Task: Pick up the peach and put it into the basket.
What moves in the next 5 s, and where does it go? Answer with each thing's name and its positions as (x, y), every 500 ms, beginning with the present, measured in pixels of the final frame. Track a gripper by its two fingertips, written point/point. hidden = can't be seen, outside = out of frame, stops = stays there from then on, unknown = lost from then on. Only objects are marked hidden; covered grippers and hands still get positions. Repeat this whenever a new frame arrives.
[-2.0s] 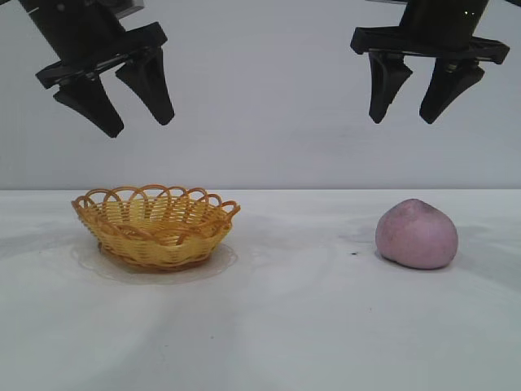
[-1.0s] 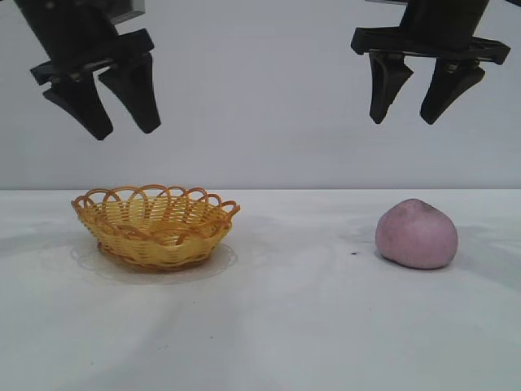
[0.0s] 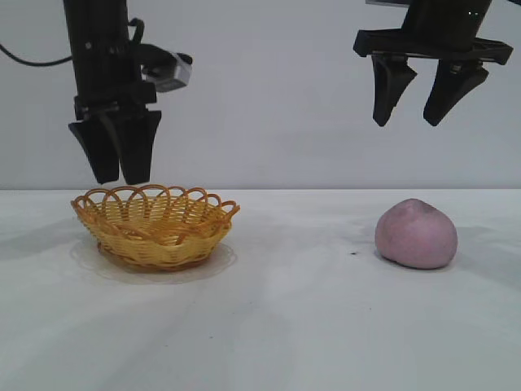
yellow wicker basket: (155, 228) (157, 228) (182, 213) (215, 187) (240, 181) (260, 221) (248, 229) (245, 233) stops
left gripper: (107, 181)/(137, 182) (106, 204)/(124, 213) (118, 186)/(130, 192) (132, 160)/(146, 159) (145, 166)/(159, 159) (165, 223)/(176, 214) (152, 229)/(171, 217) (102, 214)/(184, 186) (18, 171)/(86, 165) (0, 167)/(11, 166) outside

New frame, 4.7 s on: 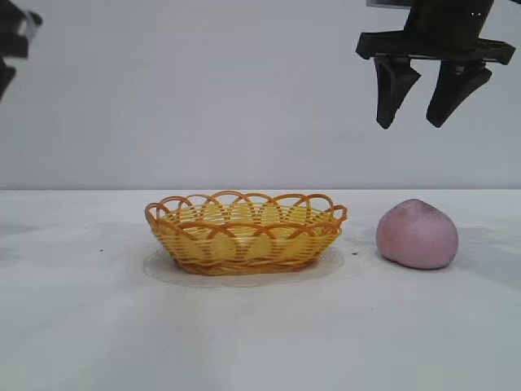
pink peach: (416, 235) (416, 235) (416, 235) (416, 235) (416, 235) (416, 235) (415, 236) (415, 233) (410, 185) (352, 140) (281, 166)
right gripper: (384, 127)/(436, 125) (386, 128)/(437, 127) (387, 130)/(439, 128) (390, 132)/(442, 129) (396, 128)/(448, 126) (403, 131)/(449, 129) (406, 163)/(443, 162) (406, 213)/(436, 209) (409, 168)/(424, 163) (351, 123)/(366, 118) (281, 151)/(295, 147)

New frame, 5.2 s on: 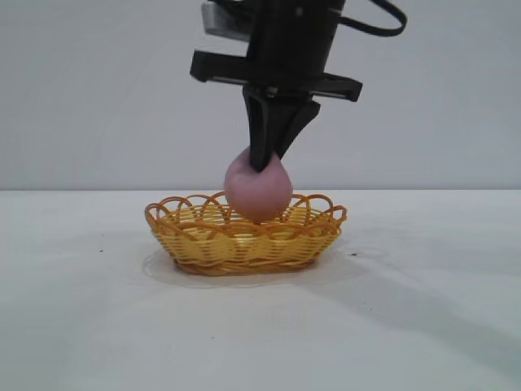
pink peach: (258, 184) (258, 205) (258, 214) stops
right gripper: (258, 169)/(271, 165) (240, 188)/(281, 187) (239, 178)/(297, 178) (350, 129)/(404, 128) (456, 100)/(491, 98) outside outside outside outside outside outside

